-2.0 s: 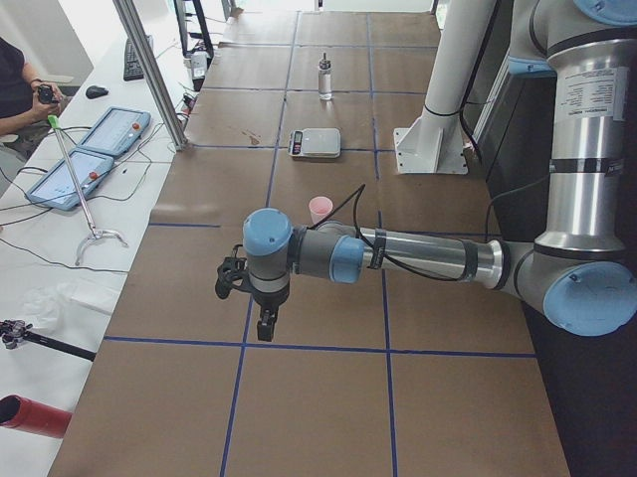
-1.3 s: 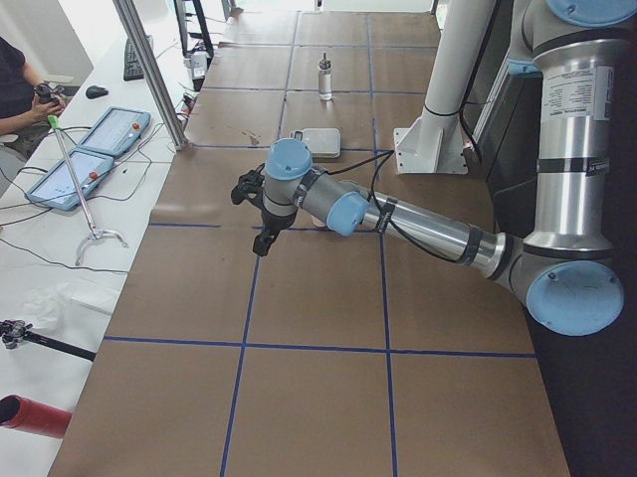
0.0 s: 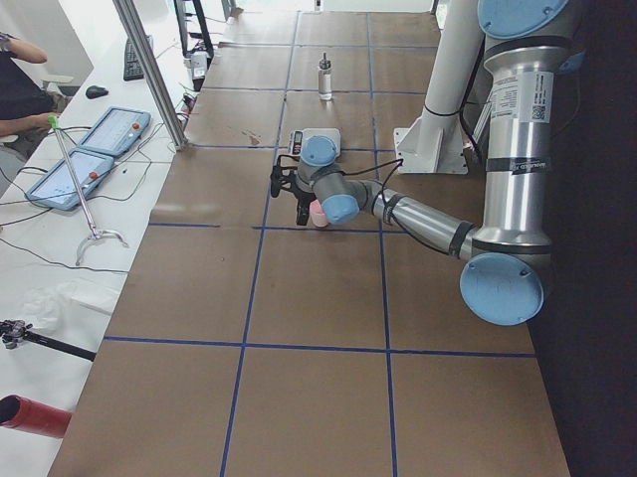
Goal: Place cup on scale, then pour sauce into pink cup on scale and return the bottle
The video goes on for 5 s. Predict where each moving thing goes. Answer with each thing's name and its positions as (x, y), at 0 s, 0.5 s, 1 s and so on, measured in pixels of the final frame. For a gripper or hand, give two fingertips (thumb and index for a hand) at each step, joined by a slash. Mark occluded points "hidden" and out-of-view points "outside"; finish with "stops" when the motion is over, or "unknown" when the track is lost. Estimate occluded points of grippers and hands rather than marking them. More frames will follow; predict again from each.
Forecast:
pink cup: (320, 211) (320, 211) (320, 211) (320, 210) (320, 210) (319, 202) (317, 175) (315, 147) (316, 134) (319, 126) (321, 129)
hand on the left: (54, 114)/(59, 121) (54, 114)/(59, 121) (54, 113)/(59, 120) (55, 109)/(61, 114) (55, 105)/(63, 109) (56, 102)/(65, 106) (55, 103)/(64, 106) (55, 103)/(64, 107) (52, 112)/(60, 117) (50, 123)/(55, 128) (50, 122)/(55, 127)
hand on the right: (3, 42)/(0, 37) outside outside outside outside (47, 85)/(55, 95) (50, 87)/(58, 96) (53, 90)/(61, 98) (88, 55)/(97, 61) (132, 11)/(141, 15) (154, 13)/(165, 20)
robot's left gripper: (300, 221)/(302, 196) (312, 230)/(313, 207) (318, 231)/(319, 208) (324, 229)/(325, 206) (321, 222)/(322, 203) (321, 213)/(321, 211) (322, 199)/(322, 198) (319, 158)/(319, 157) (323, 132)/(323, 132) stops

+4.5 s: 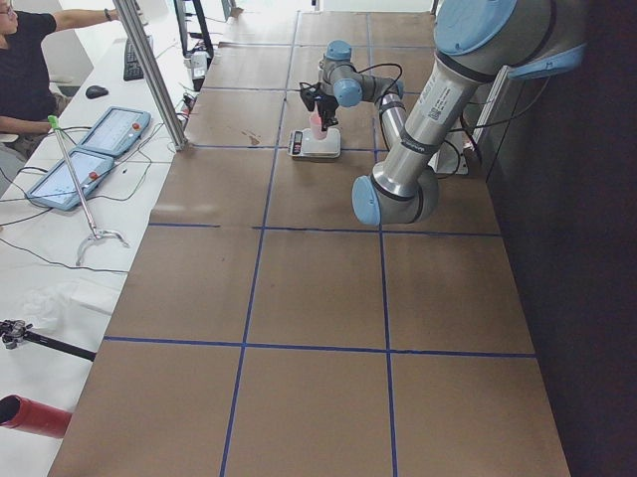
hand on the left: (50, 123)/(55, 128) (50, 122)/(55, 127) (50, 120)/(56, 126) (51, 118)/(56, 124) (51, 118)/(57, 124) (51, 119)/(57, 125) (50, 121)/(56, 126) (51, 119)/(57, 124) (54, 115)/(60, 120) (57, 112)/(63, 117) (61, 109)/(66, 114)
hand on the right: (130, 11)/(139, 15) (153, 13)/(163, 19) (122, 45)/(131, 50) (85, 81)/(91, 85) (72, 97)/(77, 100) (75, 93)/(80, 95) (90, 73)/(95, 74) (98, 59)/(103, 61) (99, 55)/(105, 56) stops
robot's left gripper: (325, 131)/(324, 130) (326, 134)/(326, 133) (331, 134)/(326, 126) (335, 123)/(327, 104) (319, 122)/(310, 103) (308, 125)/(301, 106) (292, 133)/(291, 112) (279, 159)/(284, 139) (265, 195)/(279, 178) (260, 201)/(275, 184) (258, 202)/(273, 186)
robot's right gripper: (313, 2)/outside (314, 3)/outside (313, 2)/outside outside (327, 2)/outside (337, 12)/(339, 7) (340, 40)/(343, 33) (345, 64)/(347, 55) (337, 75)/(338, 64) (333, 84)/(334, 72) (332, 89)/(332, 78)

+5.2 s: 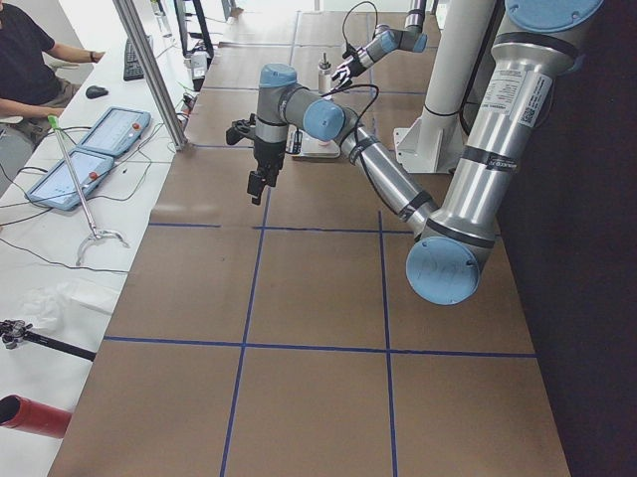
clear sauce bottle with metal spout: (324, 79) (324, 79) (324, 78) (324, 78) (323, 78) (321, 75) (318, 69) (316, 64) (317, 68) (318, 73) (317, 80)
hand on the left: (62, 108)/(67, 113) (67, 98)/(73, 103) (73, 88)/(79, 92) (73, 87)/(79, 91) (73, 85)/(79, 89) (72, 88)/(78, 92) (69, 94)/(75, 98) (66, 99)/(72, 103) (62, 103)/(68, 108) (58, 107)/(64, 112) (57, 109)/(62, 114)
hand on the right: (99, 56)/(105, 55) (89, 67)/(94, 70) (80, 78)/(84, 84) (80, 78)/(84, 84) (81, 77)/(85, 83) (86, 72)/(90, 77) (93, 64)/(98, 66) (100, 56)/(105, 56) (96, 61)/(101, 61) (91, 65)/(97, 67) (89, 68)/(95, 70)
robot's left gripper: (257, 204)/(272, 187) (256, 205)/(271, 188) (255, 203)/(270, 187) (253, 201)/(268, 185) (254, 200)/(268, 183) (254, 200)/(268, 183) (254, 201)/(269, 184) (257, 226)/(276, 209) (265, 291)/(285, 266) (269, 318)/(290, 292) (267, 328)/(287, 301)
robot's right gripper: (331, 90)/(331, 78) (329, 89)/(328, 76) (325, 86)/(325, 74) (323, 87)/(323, 75) (319, 87)/(320, 75) (314, 86)/(315, 77) (311, 78)/(310, 69) (311, 72)/(308, 61) (310, 69)/(305, 55) (313, 80)/(308, 64) (313, 93)/(308, 78)

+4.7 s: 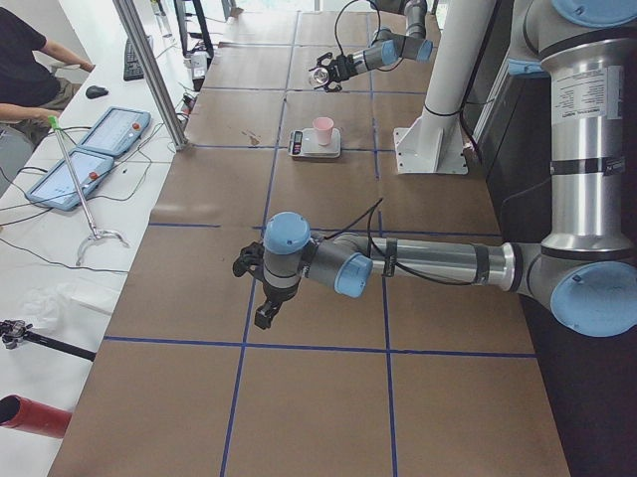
clear sauce bottle with metal spout: (318, 76) (316, 85) (314, 93) (312, 88) (311, 83) (311, 80) (312, 81) (314, 83) (316, 86) (319, 80) (323, 72)
robot's right gripper: (314, 87)/(309, 71) (310, 97)/(306, 82) (307, 96)/(303, 83) (304, 90)/(301, 78) (302, 84)/(300, 73) (302, 79)/(300, 68) (303, 81)/(300, 69) (306, 87)/(303, 74) (310, 93)/(307, 78) (314, 83)/(310, 67) (318, 77)/(315, 61)

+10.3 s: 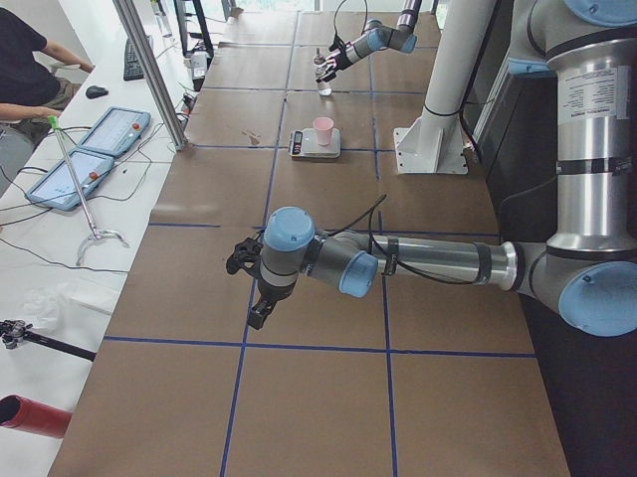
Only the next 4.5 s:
robot's left gripper: (259, 323)/(280, 295) (258, 321)/(279, 293) (258, 319)/(279, 292) (257, 316)/(278, 289) (256, 316)/(278, 289) (255, 317)/(276, 289) (255, 316)/(276, 288) (255, 317)/(276, 289) (263, 335)/(283, 305) (275, 350)/(292, 318)
robot's right gripper: (316, 79)/(318, 69) (317, 80)/(320, 68) (320, 81)/(322, 69) (327, 80)/(329, 68) (349, 81)/(350, 69) (363, 62)/(365, 51) (348, 31)/(351, 24) (328, 11)/(327, 4) (329, 7)/outside (330, 6)/outside

